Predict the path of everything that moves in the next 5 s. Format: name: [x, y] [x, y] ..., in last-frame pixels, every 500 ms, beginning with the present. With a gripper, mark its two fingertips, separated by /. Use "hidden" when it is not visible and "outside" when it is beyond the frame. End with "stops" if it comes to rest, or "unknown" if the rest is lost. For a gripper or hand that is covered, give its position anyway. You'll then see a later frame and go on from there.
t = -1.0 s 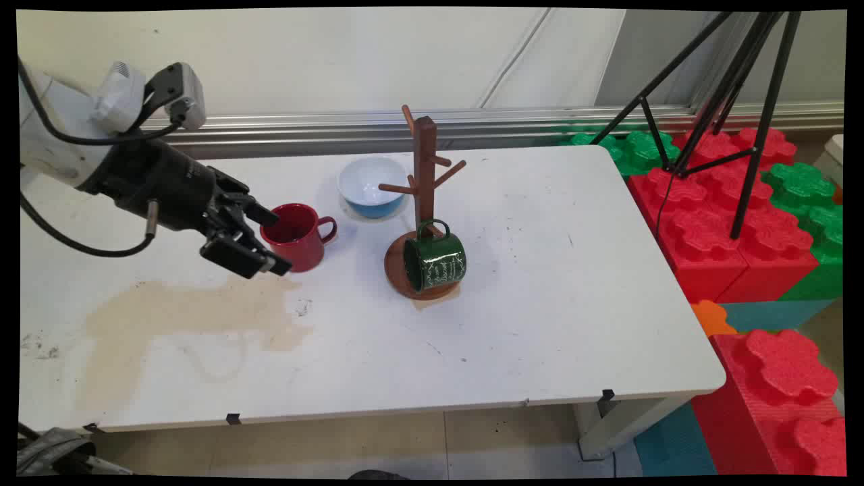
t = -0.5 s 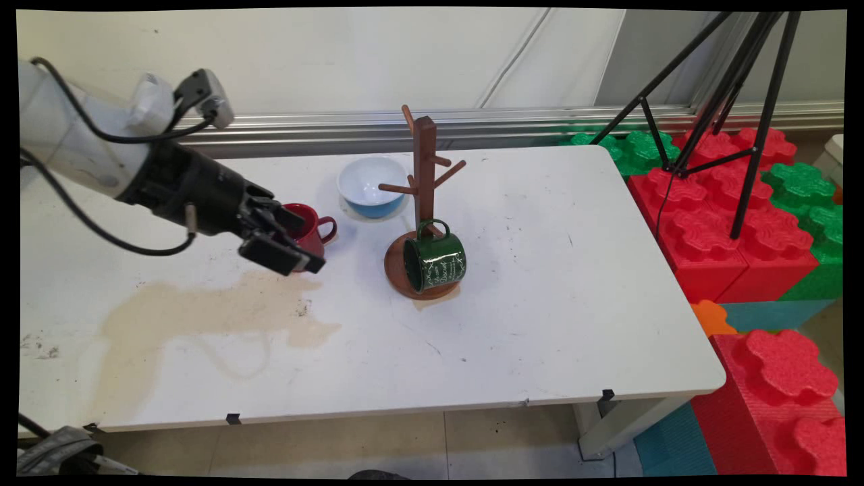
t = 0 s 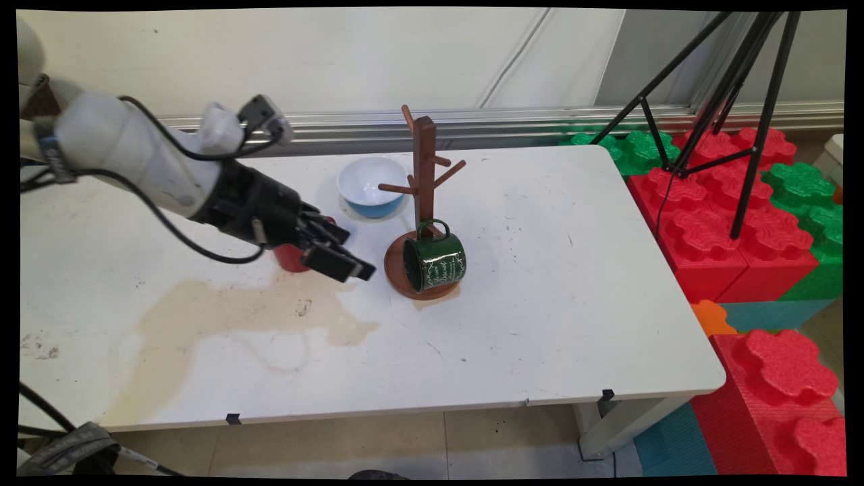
green mug: [435, 259] [435, 259] [435, 259] [435, 259] [436, 258] [443, 251] [444, 252] [448, 254] [447, 265] [413, 281] [366, 269]
robot gripper: [373, 271]/[348, 236] [402, 280]/[380, 244] [431, 288]/[412, 253] [449, 289]/[427, 255] [456, 284]/[433, 256] [447, 271]/[440, 262] [448, 274]/[441, 263] [451, 277]/[444, 266] [448, 289]/[441, 278] [410, 307]/[404, 296] [356, 294]/[354, 283]

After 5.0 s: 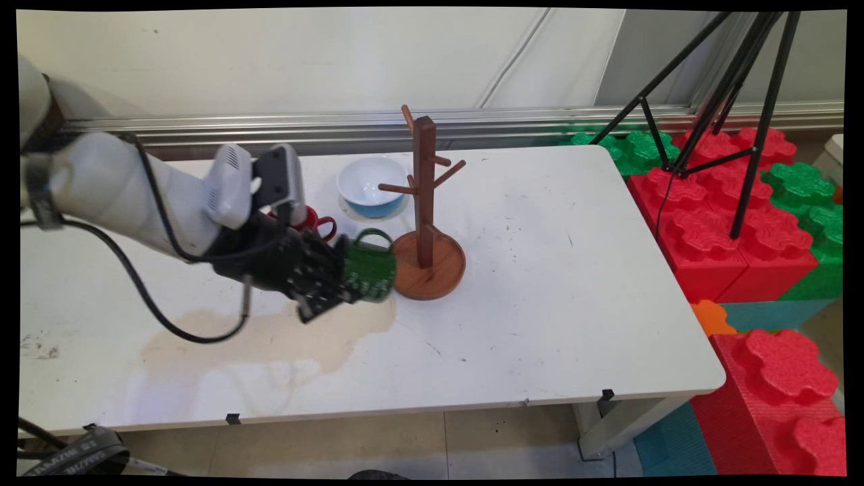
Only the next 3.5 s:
green mug: [366, 269] [277, 266] [174, 281] [118, 305] [149, 303] [180, 302] [196, 301] [200, 301]
robot gripper: [356, 294]/[354, 283] [265, 291]/[263, 280] [159, 306]/[158, 295] [101, 331]/[101, 319] [134, 327]/[135, 316] [167, 322]/[168, 312] [184, 320]/[186, 310] [188, 319]/[190, 309]

